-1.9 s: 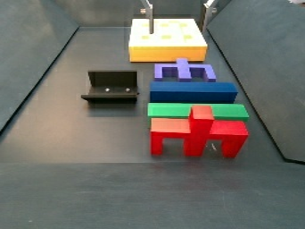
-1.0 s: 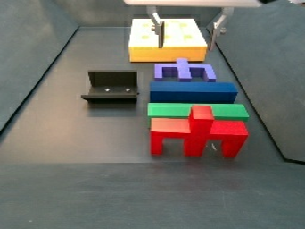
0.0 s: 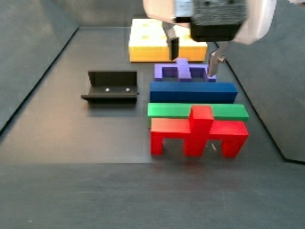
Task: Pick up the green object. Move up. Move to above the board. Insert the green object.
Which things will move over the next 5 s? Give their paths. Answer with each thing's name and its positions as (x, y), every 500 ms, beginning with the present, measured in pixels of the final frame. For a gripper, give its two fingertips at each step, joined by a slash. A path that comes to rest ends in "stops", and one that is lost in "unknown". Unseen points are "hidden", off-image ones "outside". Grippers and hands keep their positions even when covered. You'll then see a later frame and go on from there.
gripper: (174, 57)/(209, 72) (179, 59)/(205, 78) (198, 74)/(216, 97) (199, 87)/(215, 112) (202, 89)/(213, 114) (207, 93)/(218, 119) (207, 98)/(217, 124) (208, 100)/(216, 126) (210, 106)/(213, 118) (209, 104)/(212, 115) (209, 102)/(212, 113)

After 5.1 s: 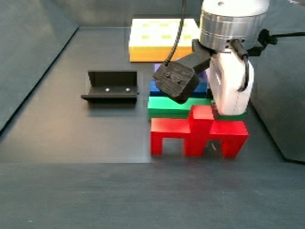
green bar: (197, 109) (200, 92) hidden hidden hidden hidden hidden hidden hidden hidden (183, 2)
gripper: (209, 102)/(212, 113) (212, 86)/(215, 96) (230, 30)/(236, 39) outside outside outside outside outside outside outside outside

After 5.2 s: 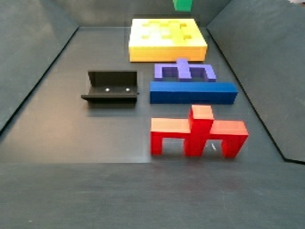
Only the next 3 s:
green bar: (183, 2) (183, 10) (183, 17) (182, 22) (180, 24) (179, 26) (179, 27)
gripper: outside outside (173, 9)/(184, 9) (173, 14)/(184, 13) (171, 15)/(182, 15) (169, 17)/(180, 17) (169, 18)/(180, 18)

